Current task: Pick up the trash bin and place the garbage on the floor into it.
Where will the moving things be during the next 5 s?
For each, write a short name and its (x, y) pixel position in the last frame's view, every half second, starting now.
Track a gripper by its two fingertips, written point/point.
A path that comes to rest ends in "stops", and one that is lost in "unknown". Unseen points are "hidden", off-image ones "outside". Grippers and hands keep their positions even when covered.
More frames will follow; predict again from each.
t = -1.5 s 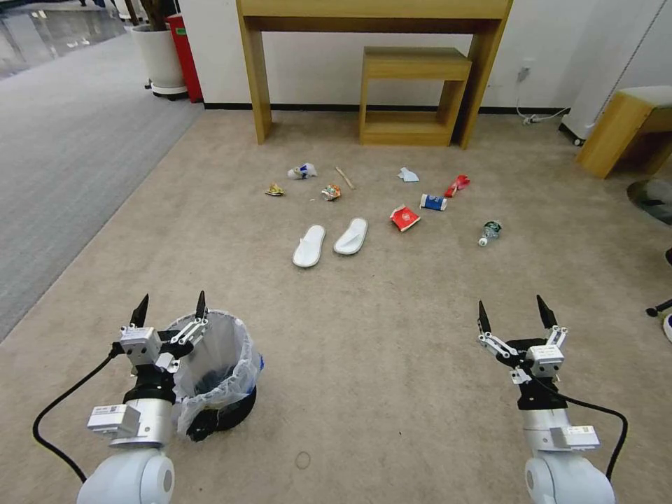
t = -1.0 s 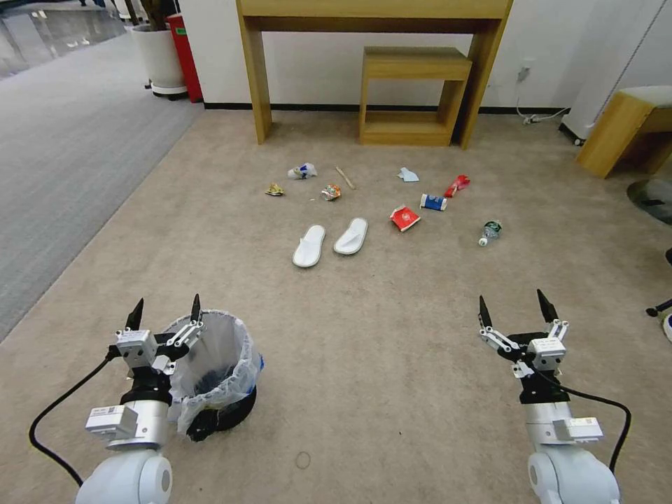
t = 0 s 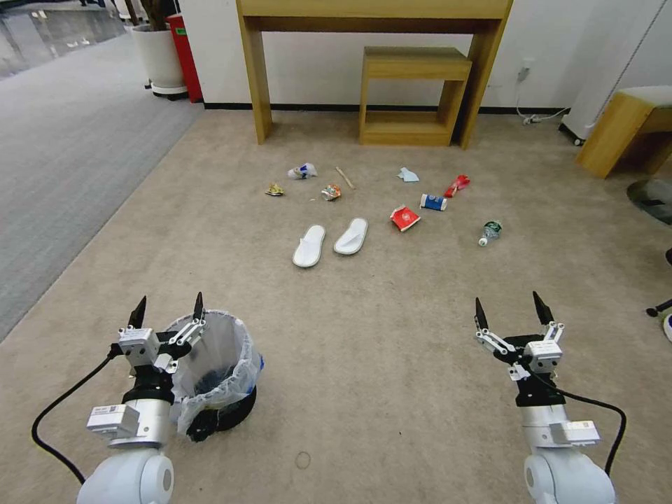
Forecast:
trash bin with plastic liner: (212, 373) (229, 373) (246, 373) (264, 373) (262, 387) (261, 391) stops
white slipper: (309, 247) (321, 247) (333, 247) (345, 247) (345, 253) stops
white slipper: (352, 237) (363, 237) (375, 237) (386, 237) (387, 242) stops
orange snack wrapper: (332, 192) (342, 192) (351, 192) (361, 192) (362, 196) stops
robot's left gripper: (148, 302)/(203, 297) (148, 305)/(203, 299) (148, 305)/(204, 300) (149, 305)/(205, 300) (150, 304)/(206, 301) (162, 322)/(215, 320) (149, 367)/(201, 368) (188, 368)/(235, 363) (188, 376)/(233, 376) (186, 382)/(232, 378) (201, 383)/(229, 381)
robot's right gripper: (535, 295)/(477, 301) (538, 295)/(481, 301) (544, 292)/(485, 298) (545, 293)/(486, 298) (547, 289)/(488, 295) (547, 287)/(488, 293) (546, 287)/(488, 293) (544, 289)/(486, 296) (539, 289)/(482, 297) stops

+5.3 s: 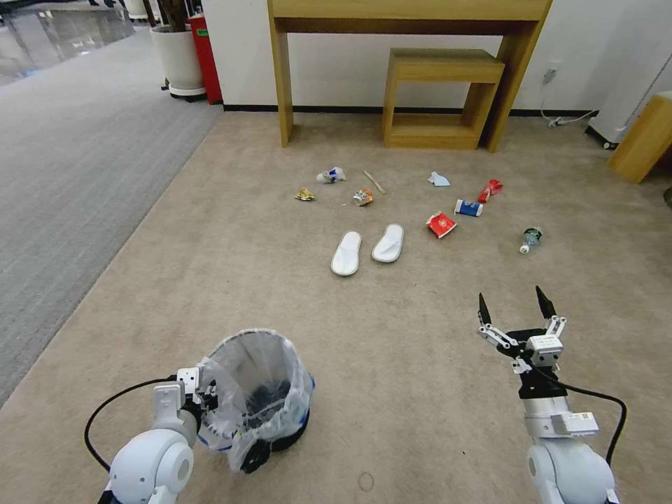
trash bin with plastic liner: (255, 396) (249, 377) (231, 370) (215, 369) stops
white slipper: (345, 254) (345, 254) (345, 254) (345, 254) (346, 259) (348, 284) (352, 329) (381, 406) (425, 461) (421, 457) (418, 454)
white slipper: (387, 244) (387, 244) (387, 244) (387, 244) (389, 248) (395, 272) (404, 313) (442, 383) (490, 435) (486, 431) (482, 427)
orange snack wrapper: (362, 197) (362, 197) (362, 197) (362, 197) (363, 200) (367, 216) (371, 245) (396, 289) (429, 320) (426, 318) (423, 316)
robot's left gripper: (209, 383)/(219, 382) (204, 385)/(204, 385) (170, 370)/(170, 370) (161, 375)/(162, 375) stops
robot's right gripper: (537, 289)/(480, 297) (536, 288)/(479, 295) (538, 289)/(482, 294) (536, 296)/(482, 299) (543, 297)/(488, 298) (544, 295)/(488, 296) (545, 294)/(489, 295) (543, 295)/(487, 296) (541, 295)/(486, 297) (540, 311)/(487, 310) (510, 345)/(464, 343)

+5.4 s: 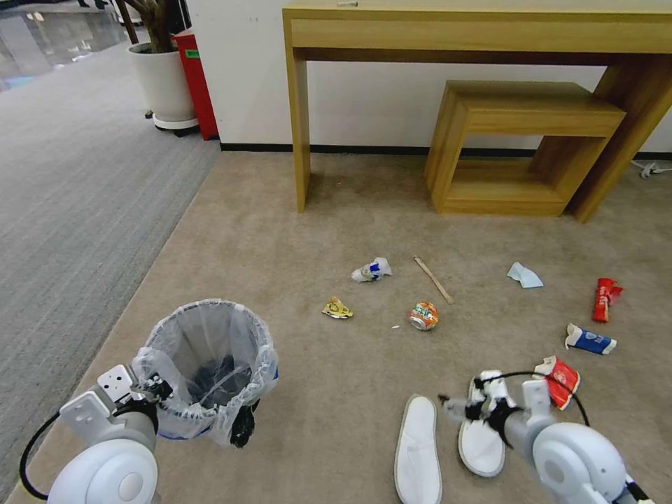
trash bin with plastic liner: (209, 371) (211, 373) (212, 374) (212, 375) (214, 374) (227, 375) (267, 376) (298, 376) (294, 375) (267, 367) (227, 355)
white slipper: (418, 454) (418, 454) (418, 454) (418, 454) (416, 445) (400, 388) (364, 304) (329, 307) (298, 354) (260, 366) (218, 355)
robot's left gripper: (156, 377)/(157, 376) (158, 378)/(159, 378) (161, 379)/(161, 379) (161, 381)/(161, 381) (163, 380)/(163, 380) (173, 379)/(173, 379) (220, 379)/(220, 379) (250, 372)/(251, 372) (246, 369)/(247, 368) (220, 364)/(221, 364) (171, 354)/(171, 354)
robot's right gripper: (484, 390)/(442, 392) (447, 446)/(409, 454) (430, 453)/(394, 462) (422, 457)/(398, 463) (415, 449)/(411, 451) (390, 372)/(390, 372) (382, 317)/(382, 317) (321, 315)/(321, 316) (318, 332)/(315, 346) (391, 275)/(370, 303) (550, 250)/(497, 254)

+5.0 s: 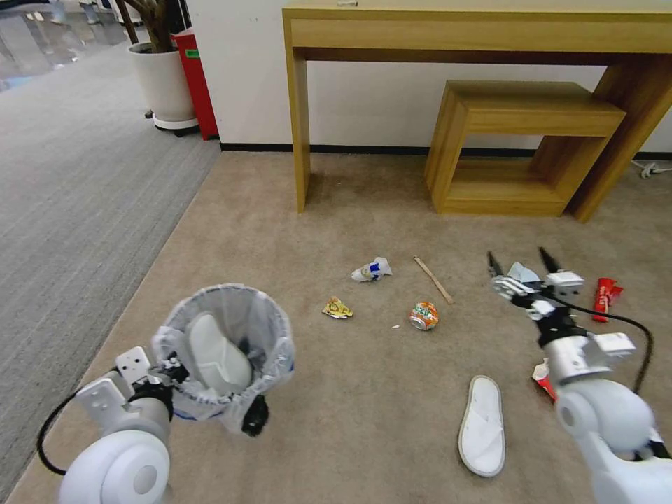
trash bin with plastic liner: (227, 355) (207, 351) (208, 355) (211, 358) (213, 359) (220, 357) (227, 357) (249, 361) (282, 370) (308, 375) (316, 375)
white slipper: (218, 355) (199, 351) (201, 355) (204, 358) (206, 359) (213, 357) (222, 357) (243, 361) (276, 368) (300, 373) (308, 373)
white slipper: (482, 427) (482, 427) (482, 427) (482, 427) (482, 427) (482, 427) (483, 425) (473, 366) (429, 290) (369, 271) (329, 305)
robot's left gripper: (171, 354)/(171, 354) (147, 352)/(148, 352) (160, 358)/(160, 358) (155, 360)/(156, 360) (163, 361)/(164, 361) (167, 359)/(168, 359) (178, 359)/(178, 359) (192, 363)/(193, 363) (240, 369)/(240, 369) (255, 370)/(255, 369) (269, 368)/(270, 368)
robot's right gripper: (550, 250)/(497, 254) (592, 278)/(534, 276) (534, 324)/(486, 322) (523, 397)/(479, 396) (519, 438)/(477, 429) (507, 437)/(478, 431) (490, 426)/(482, 424) (484, 395)/(484, 395) (448, 261)/(448, 261) (363, 300)/(363, 300) (334, 314)/(334, 314)

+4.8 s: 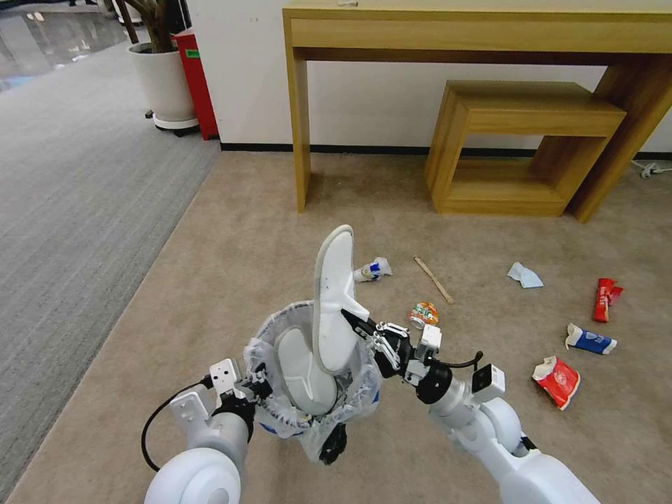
trash bin with plastic liner: (314, 374) (320, 377) (298, 368) (256, 362) (218, 354) (193, 351) (190, 351) (195, 352) stops
white slipper: (306, 372) (312, 374) (287, 366) (246, 360) (210, 353) (184, 350) (181, 351) (186, 352) stops
white slipper: (336, 300) (318, 313) (313, 354) (283, 364) (250, 354) (227, 348) (225, 347) (231, 348) stops
orange snack wrapper: (423, 316) (423, 316) (423, 316) (423, 316) (423, 316) (424, 318) (431, 342) (440, 381) (450, 420) (459, 459) (461, 465)
robot's left gripper: (264, 367)/(264, 367) (270, 367)/(270, 367) (258, 363)/(258, 363) (200, 355)/(200, 355) (164, 352)/(164, 352) (138, 353)/(139, 353) (135, 356)/(136, 356) (146, 356)/(146, 355) stops
robot's right gripper: (344, 312)/(344, 312) (330, 323)/(329, 324) (350, 322)/(337, 348) (478, 265)/(437, 275) (552, 284)/(501, 288) (541, 289)/(492, 296) (540, 286)/(492, 294) (539, 284)/(491, 292) (537, 283)/(489, 291) (517, 291)/(470, 301) (518, 292)/(471, 301)

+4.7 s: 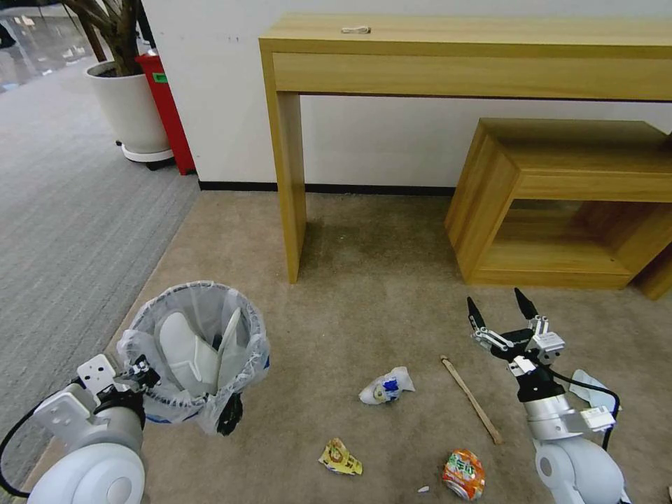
trash bin with plastic liner: (196, 355) (196, 355) (196, 356) (198, 356) (197, 357) (195, 358) (196, 359) (197, 359) (207, 361) (224, 364) (248, 365)
white slipper: (189, 355) (189, 355) (189, 355) (190, 356) (190, 358) (187, 358) (188, 358) (190, 358) (199, 360) (215, 362) (238, 363)
white slipper: (233, 351) (233, 351) (232, 352) (233, 354) (233, 355) (230, 355) (232, 355) (233, 356) (241, 358) (255, 361) (279, 363)
orange snack wrapper: (463, 475) (459, 458) (455, 442) (453, 434) (455, 436) (455, 436) (455, 437) (456, 438) (436, 408) (403, 357) (306, 322)
robot's left gripper: (143, 359)/(143, 359) (142, 359)/(143, 359) (144, 358)/(144, 358) (145, 359)/(145, 359) (147, 361)/(147, 361) (147, 362)/(147, 362) (144, 363)/(144, 362) (144, 362)/(144, 362) (148, 362)/(148, 362) (171, 365)/(171, 365) (199, 366)/(199, 365)
robot's right gripper: (517, 292)/(469, 301) (516, 292)/(469, 301) (514, 292)/(467, 301) (499, 301)/(454, 315) (445, 359)/(420, 390) (459, 407)/(439, 439) (455, 428)/(436, 457) (444, 435)/(433, 449) (447, 440)/(445, 443) (392, 368)/(390, 372) (287, 324)/(284, 329)

